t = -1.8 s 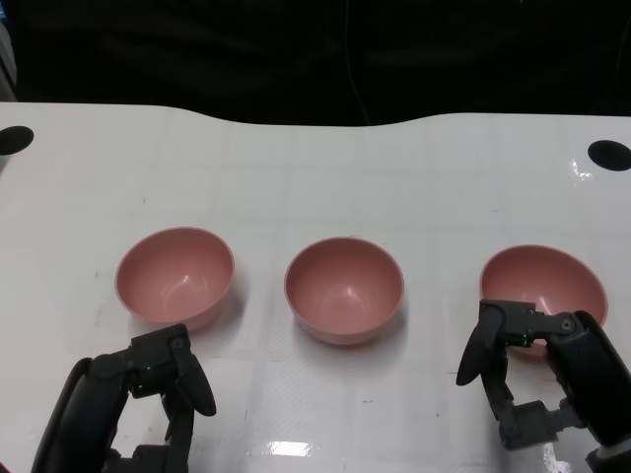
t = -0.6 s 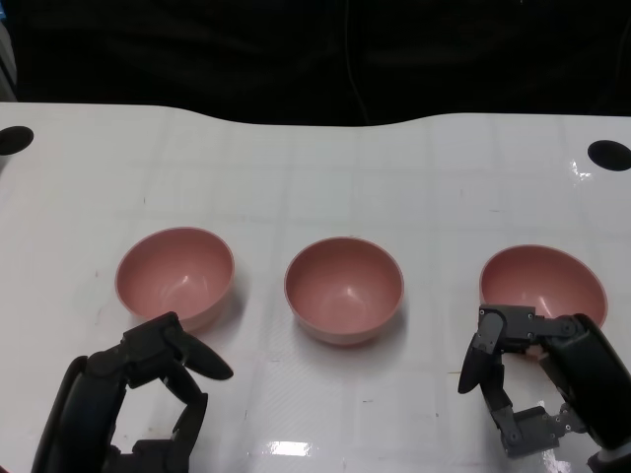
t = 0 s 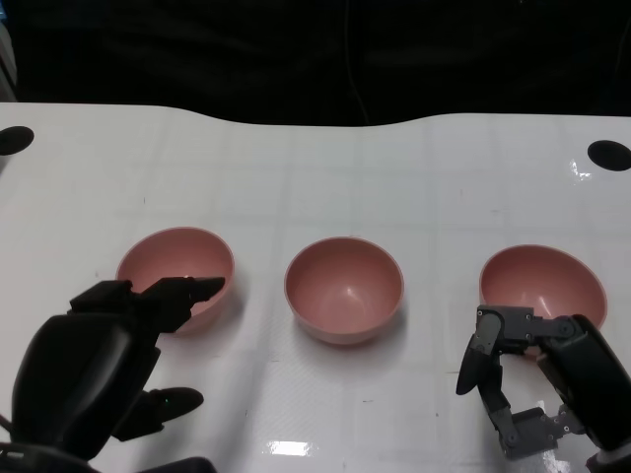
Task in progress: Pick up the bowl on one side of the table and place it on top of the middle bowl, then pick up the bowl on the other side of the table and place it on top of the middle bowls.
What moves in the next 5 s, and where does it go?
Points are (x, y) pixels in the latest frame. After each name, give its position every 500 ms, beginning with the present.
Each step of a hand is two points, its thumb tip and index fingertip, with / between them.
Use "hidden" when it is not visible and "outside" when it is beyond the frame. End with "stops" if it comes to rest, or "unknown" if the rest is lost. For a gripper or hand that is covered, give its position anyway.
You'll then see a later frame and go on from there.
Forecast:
pink bowl: (175, 279) (175, 279) (175, 279) (177, 271) (243, 248) (324, 222) (357, 231) (354, 258) (314, 279) (336, 277) (344, 276)
pink bowl: (344, 291) (344, 291) (344, 291) (344, 291) (344, 291) (344, 291) (344, 291) (344, 291) (324, 285) (338, 283) (344, 283)
left robot hand: (202, 398)/(224, 282) (191, 369)/(207, 275) (189, 347)/(203, 284) (197, 333)/(204, 294) (230, 299)/(241, 276) (268, 261)/(288, 252) (285, 257)/(308, 255) (285, 277)/(306, 276) (265, 316)/(292, 294) (275, 323)/(314, 243) (281, 339)/(322, 233)

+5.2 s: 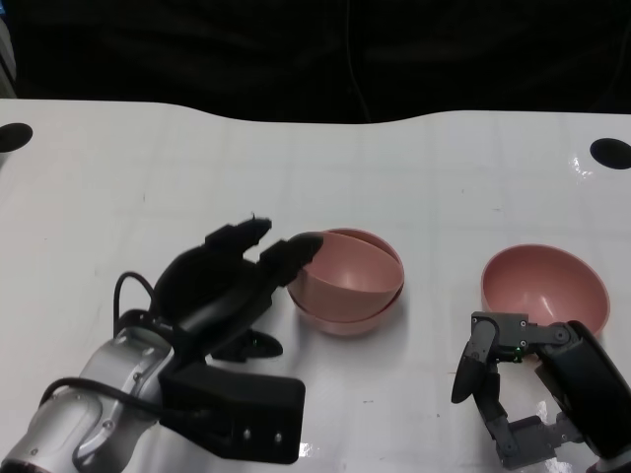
left robot hand: (282, 349)/(322, 239) (283, 363)/(320, 253) (282, 370)/(314, 262) (281, 378)/(313, 272) (294, 356)/(319, 237) (281, 345)/(301, 240) (248, 346)/(276, 294) (188, 379)/(251, 419) (182, 405)/(233, 452) (186, 403)/(237, 448) (187, 401)/(242, 447)
right robot hand: (484, 368)/(455, 402) (484, 368)/(454, 402) (483, 368)/(454, 402) (482, 369)/(453, 403) (482, 368)/(453, 402) (483, 359)/(451, 388) (483, 344)/(448, 365) (489, 331)/(449, 327) (492, 357)/(466, 277) (511, 377)/(487, 279) (517, 374)/(498, 305)

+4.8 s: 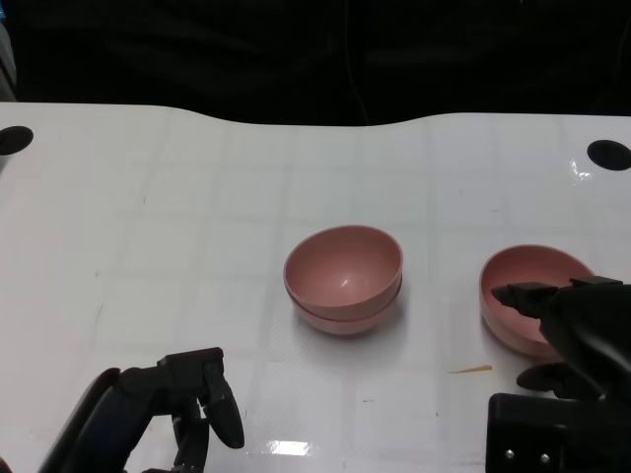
pink bowl: (543, 301) (537, 301) (525, 272) (511, 235) (488, 201) (408, 205) (362, 218) (345, 248) (341, 265) stops
right robot hand: (517, 380)/(492, 292) (517, 366)/(506, 324) (504, 337)/(496, 306) (488, 305)/(480, 276) (463, 276)/(456, 250) (404, 277)/(391, 250) (364, 289)/(351, 266) (352, 308)/(336, 282) (355, 312)/(328, 268) (361, 305)/(320, 241) (380, 328)/(332, 251)

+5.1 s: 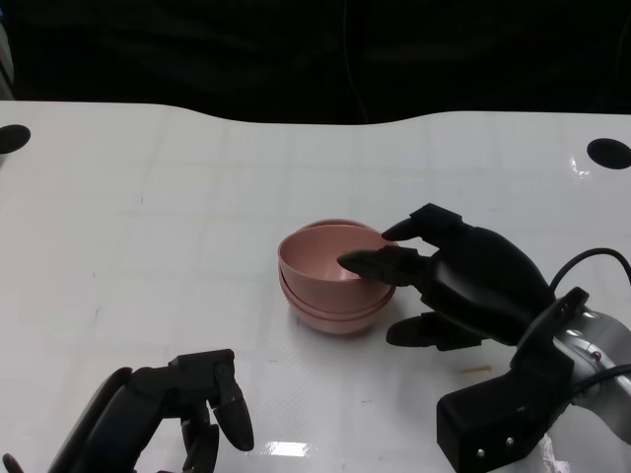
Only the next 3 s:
left robot hand: (194, 403)/(249, 449) (194, 404)/(249, 450) (194, 404)/(249, 450) (194, 404)/(249, 450) (192, 403)/(246, 450) (188, 403)/(240, 449) (189, 396)/(232, 436)
right robot hand: (386, 337)/(337, 260) (389, 349)/(339, 272) (391, 361)/(340, 284) (397, 353)/(360, 254) (424, 376)/(391, 318) (468, 352)/(423, 358) (491, 353)/(456, 382)

